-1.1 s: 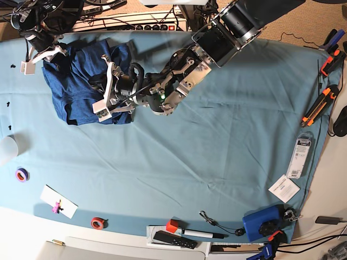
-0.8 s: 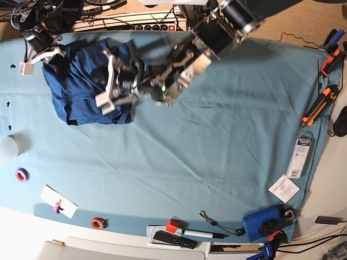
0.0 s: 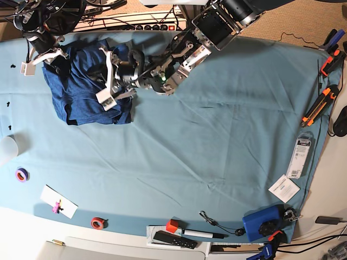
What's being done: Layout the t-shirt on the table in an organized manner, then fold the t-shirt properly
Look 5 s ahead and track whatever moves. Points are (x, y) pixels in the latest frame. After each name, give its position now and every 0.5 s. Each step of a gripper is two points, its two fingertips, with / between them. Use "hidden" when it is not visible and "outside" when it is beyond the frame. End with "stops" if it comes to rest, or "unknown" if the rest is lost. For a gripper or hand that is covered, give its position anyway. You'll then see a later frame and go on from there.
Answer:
robot's left gripper: (88, 77)/(88, 76) (93, 58)/(93, 58) (96, 59)/(96, 58) (97, 57)/(97, 56) (97, 57)/(97, 56) (99, 56)/(99, 55) (99, 56)/(99, 55) (99, 56)/(99, 55) (95, 59)/(95, 58) (77, 97)/(76, 97) (210, 174)/(210, 174)
robot's right gripper: (71, 71)/(71, 71) (71, 71)/(71, 71) (49, 78)/(49, 78) (57, 90)/(57, 90) (61, 59)/(61, 59) (41, 76)/(41, 76) (65, 56)/(65, 56) (50, 72)/(50, 72) (48, 74)/(48, 74) (24, 108)/(24, 108) (13, 125)/(13, 125)

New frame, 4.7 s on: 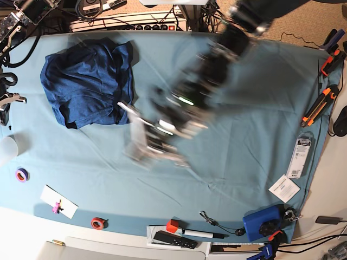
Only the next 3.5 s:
robot's left gripper: (130, 158)/(130, 158) (250, 163)/(250, 163) (307, 116)/(307, 116) (300, 43)/(300, 43) (284, 1)/(284, 1) outside (254, 23)/(253, 22) (254, 27)/(254, 27)
robot's right gripper: (10, 121)/(9, 121) (16, 122)/(16, 122) (4, 99)/(4, 99) (48, 41)/(47, 41) (87, 4)/(87, 4) outside (120, 6)/(119, 6) (131, 9)/(131, 9)

